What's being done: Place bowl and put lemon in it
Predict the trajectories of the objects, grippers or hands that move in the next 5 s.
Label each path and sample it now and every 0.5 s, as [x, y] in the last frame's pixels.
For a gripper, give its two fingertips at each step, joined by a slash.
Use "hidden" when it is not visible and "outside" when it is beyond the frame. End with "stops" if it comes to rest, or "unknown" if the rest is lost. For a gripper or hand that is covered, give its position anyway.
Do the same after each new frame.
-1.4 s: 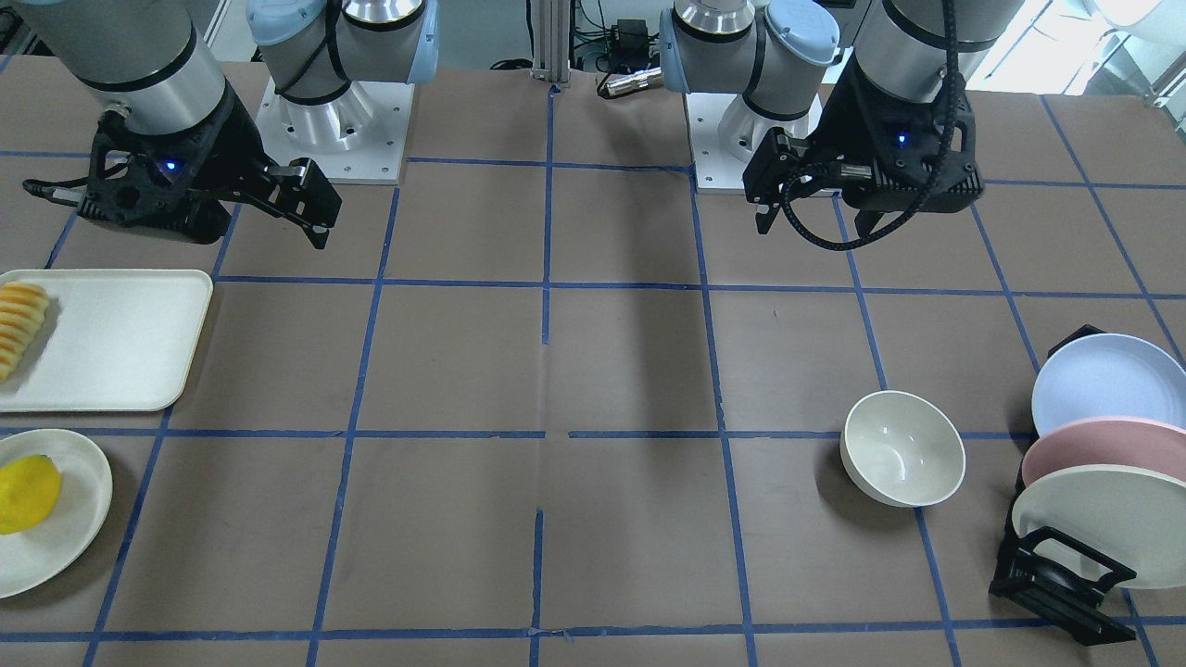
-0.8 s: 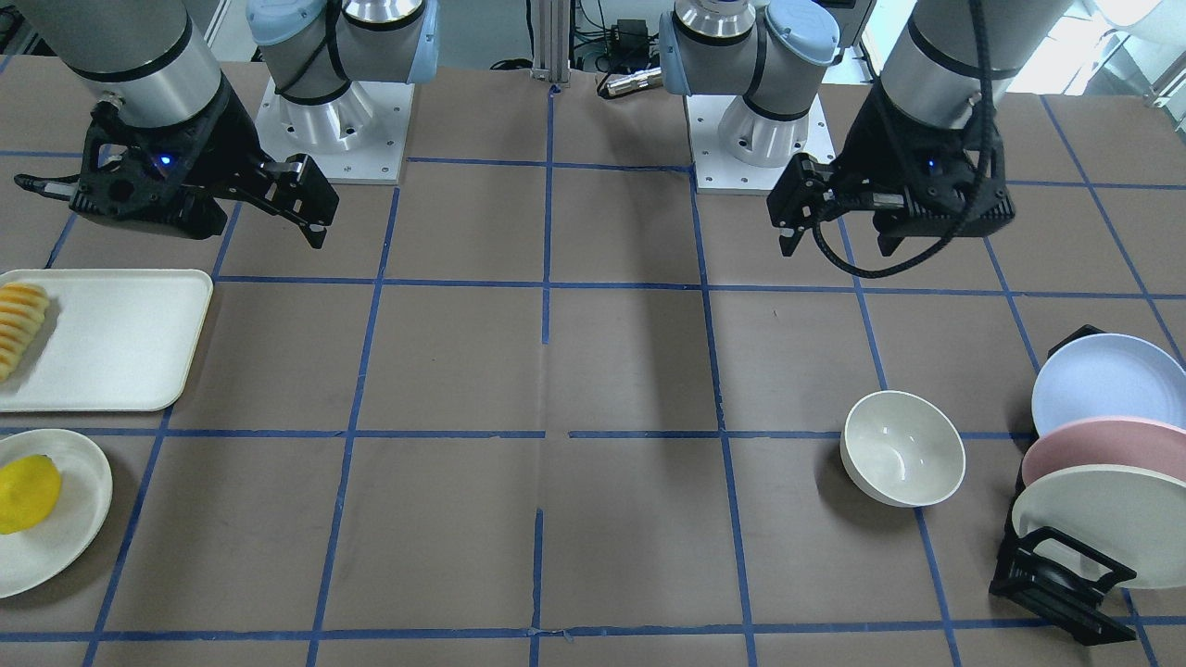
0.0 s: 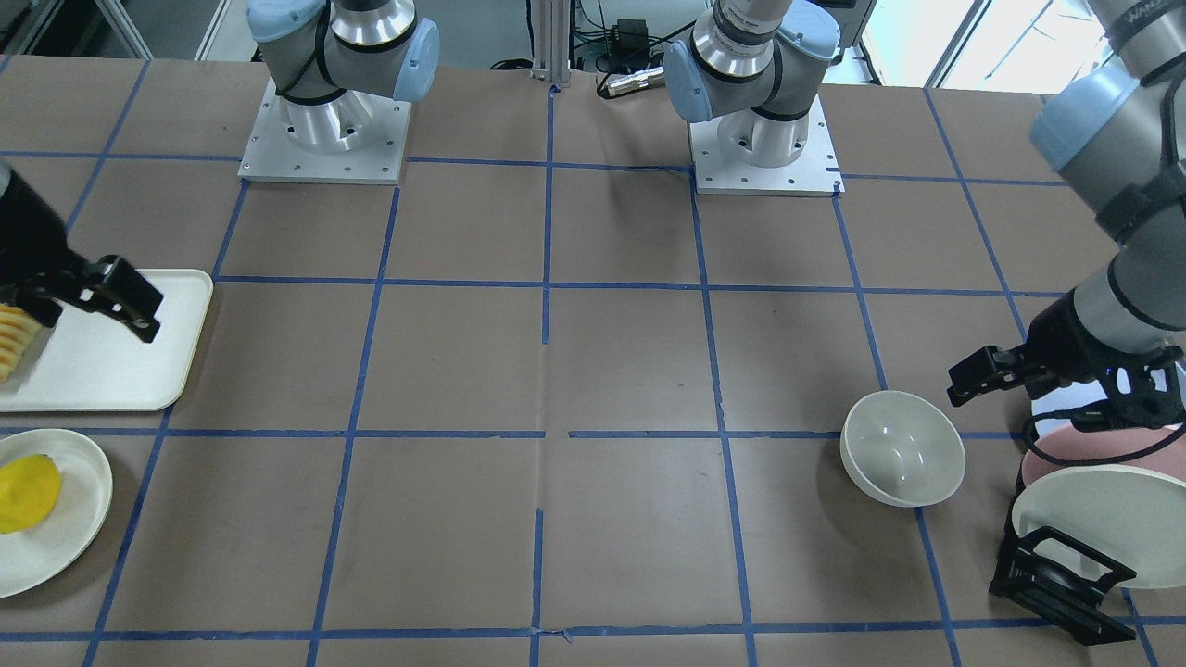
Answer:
white bowl: [902, 448] [902, 448] [902, 448] [901, 448] [895, 447] [889, 447] [813, 430] [708, 409] [576, 408] [559, 412] [548, 417]
yellow lemon: [24, 493] [24, 493] [24, 493] [22, 491] [13, 483] [4, 475] [5, 446] [13, 410] [78, 380] [157, 371] [237, 363]
robot's left gripper: [1023, 392]/[951, 399] [1001, 437]/[934, 436] [974, 443]/[911, 440] [962, 448]/[904, 446] [944, 452]/[917, 452] [931, 451]/[931, 451] [896, 438]/[896, 438] [761, 421]/[761, 421] [628, 417]/[628, 417] [596, 419]/[596, 419] [616, 432]/[593, 430]
robot's right gripper: [152, 335]/[60, 321] [38, 424]/outside [21, 484]/outside [45, 500]/outside [54, 507]/outside [34, 502]/outside [0, 466]/outside [40, 434]/outside [116, 401]/[52, 396] [213, 387]/[149, 384] [273, 379]/[211, 379]

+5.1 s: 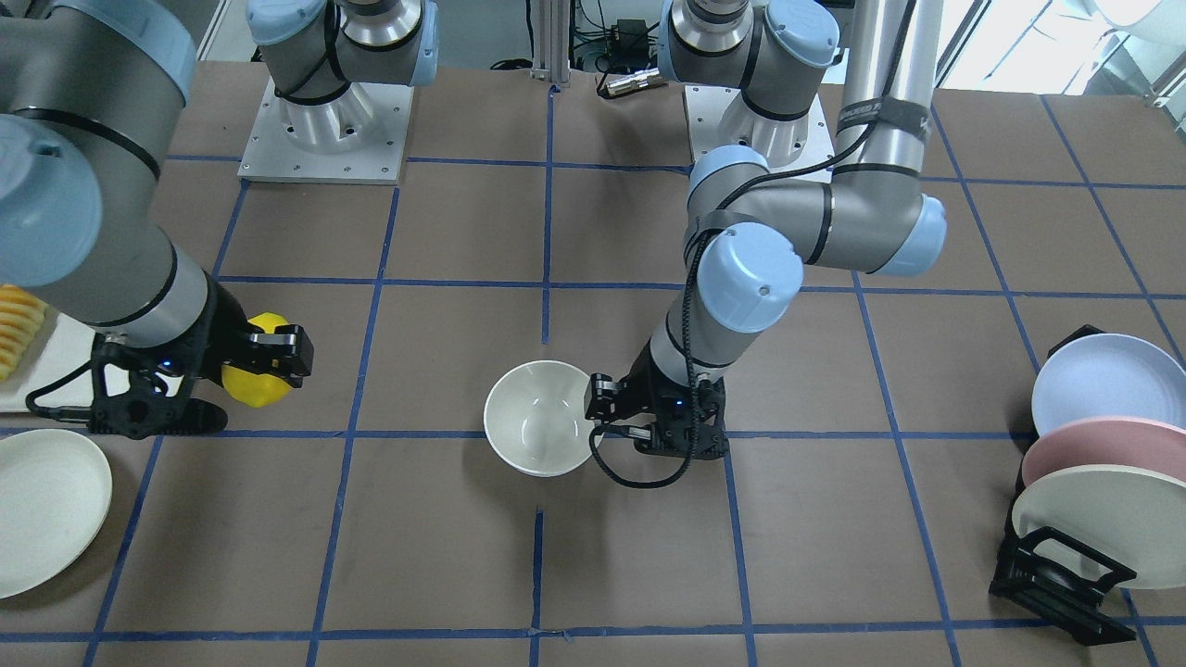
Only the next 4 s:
yellow lemon: [259, 361] [373, 372] [468, 387] [529, 409] [549, 419] stops
robot's left gripper: [646, 433]/[606, 429] [810, 355]/[735, 350] [856, 283]/[775, 278] [852, 276]/[771, 272] stops
robot's right gripper: [299, 378]/[237, 377] [406, 380]/[347, 380] [501, 406]/[447, 404] [571, 425]/[521, 423] [573, 425]/[526, 423] [571, 427]/[525, 424] [577, 426]/[518, 422] [561, 419]/[490, 412] [453, 370]/[373, 354]

